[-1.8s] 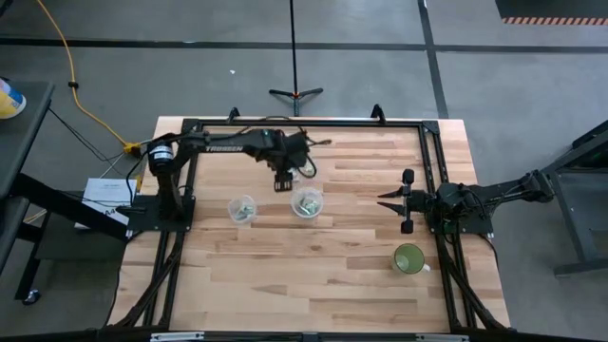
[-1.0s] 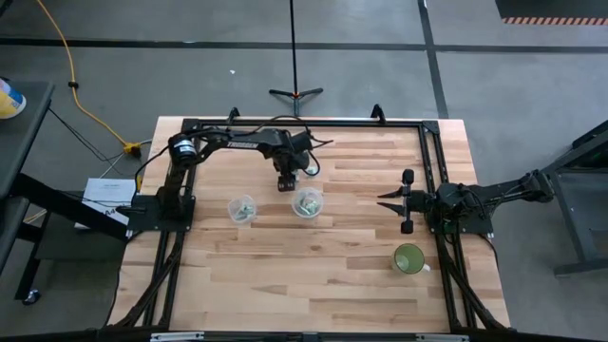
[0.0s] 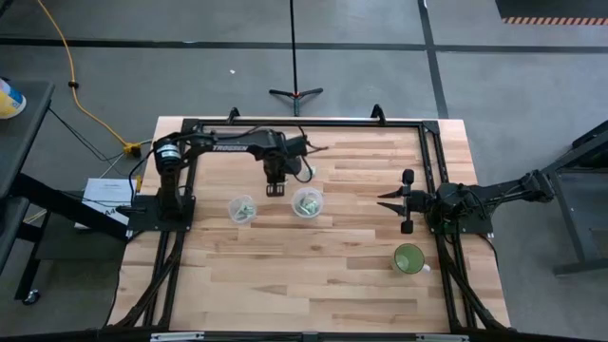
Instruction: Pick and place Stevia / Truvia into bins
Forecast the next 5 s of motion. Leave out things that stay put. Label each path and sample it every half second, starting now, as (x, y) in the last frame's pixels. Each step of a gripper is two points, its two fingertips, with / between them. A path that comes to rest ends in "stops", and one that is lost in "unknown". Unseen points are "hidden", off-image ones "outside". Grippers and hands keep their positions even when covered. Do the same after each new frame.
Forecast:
robot's left gripper: (280, 178)/(280, 182) (274, 186)/(274, 196) (276, 177)/(277, 194) (280, 179)/(278, 190) (279, 176)/(275, 188) (277, 180)/(275, 189) (275, 184)/(274, 185) (276, 185)/(276, 186) (262, 200)/(261, 201) (249, 201)/(248, 203) (246, 196)/(246, 204)

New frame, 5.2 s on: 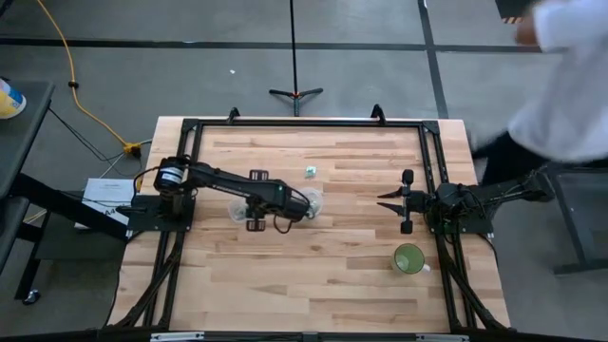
green and white sweetener packet: hidden hidden hidden hidden (250, 204) (236, 206) stops
robot's left gripper: (253, 190)/(252, 204) (274, 189)/(275, 206) (273, 195)/(273, 208) (276, 194)/(276, 197) (258, 199)/(258, 202) (242, 205)/(242, 207) (239, 200)/(240, 208) (279, 182)/(279, 194) (307, 160)/(310, 169) (314, 166)/(314, 178) (312, 168)/(313, 182)

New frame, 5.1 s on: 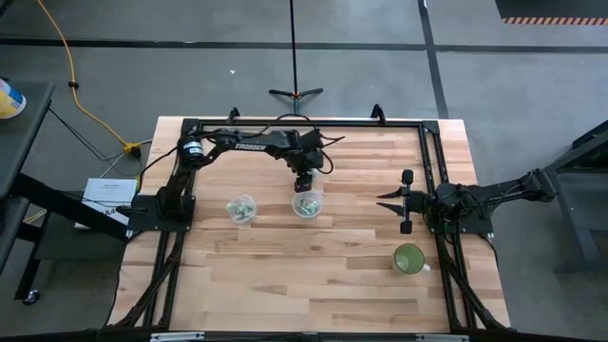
green and white sweetener packet: (312, 172) (312, 173) hidden hidden hidden hidden hidden hidden (243, 208) stops
robot's left gripper: (311, 170)/(311, 183) (311, 171)/(311, 177) (312, 169)/(312, 171) (283, 200)/(283, 201) (273, 214)/(273, 215) (256, 210)/(256, 212) (238, 206)/(238, 207) (242, 207)/(242, 212) (277, 193)/(279, 205) (269, 182)/(269, 187) (242, 196)/(242, 197)

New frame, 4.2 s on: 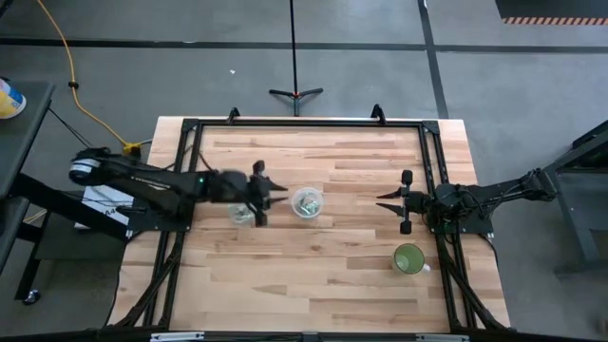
robot's left gripper: (288, 188)/(289, 198) (255, 190)/(255, 192) (238, 196)/(238, 198) (238, 199)/(238, 204) stops

